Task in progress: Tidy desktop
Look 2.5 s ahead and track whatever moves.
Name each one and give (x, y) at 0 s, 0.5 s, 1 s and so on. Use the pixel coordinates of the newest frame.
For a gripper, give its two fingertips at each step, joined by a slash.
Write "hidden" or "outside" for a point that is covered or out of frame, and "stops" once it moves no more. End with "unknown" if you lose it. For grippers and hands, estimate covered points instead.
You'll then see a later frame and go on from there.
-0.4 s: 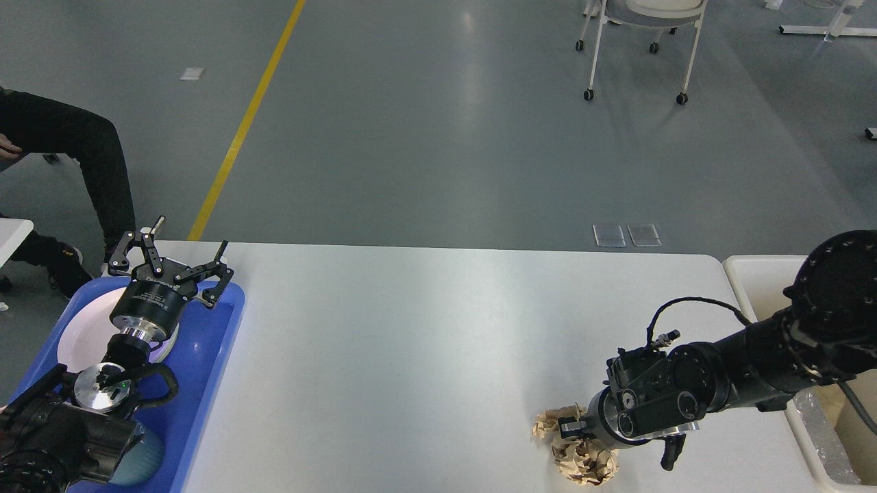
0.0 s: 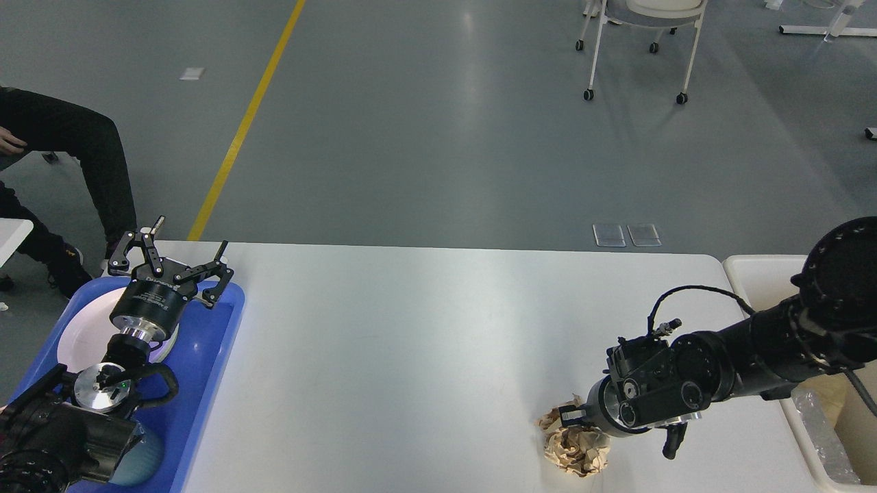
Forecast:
crumpled brown paper ball: (575, 440) (640, 331) (704, 222) (824, 230) (831, 338) (839, 446)
robot's right gripper: (589, 423)/(589, 423) (605, 269)/(605, 269) (670, 138)/(670, 138) outside (876, 306)/outside (790, 213)/(798, 267)

